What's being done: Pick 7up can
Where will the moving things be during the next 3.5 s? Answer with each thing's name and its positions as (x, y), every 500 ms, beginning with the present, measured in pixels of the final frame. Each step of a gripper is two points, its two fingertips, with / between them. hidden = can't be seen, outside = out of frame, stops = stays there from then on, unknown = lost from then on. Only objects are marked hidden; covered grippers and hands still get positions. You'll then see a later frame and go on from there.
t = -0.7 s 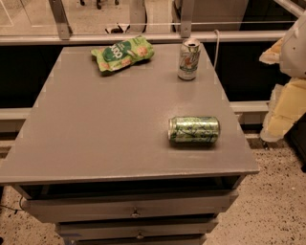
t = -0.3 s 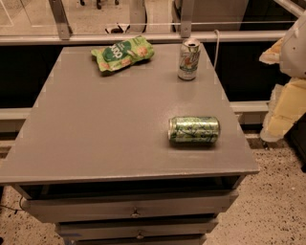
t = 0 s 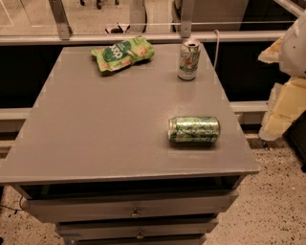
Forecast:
robot gripper: (265, 136)/(260, 57) (240, 119)/(247, 59) (220, 99)/(236, 55) (204, 82)/(227, 50) (192, 75)/(218, 48) (191, 69)/(211, 48) (190, 63)/(205, 47) (189, 58)/(201, 47)

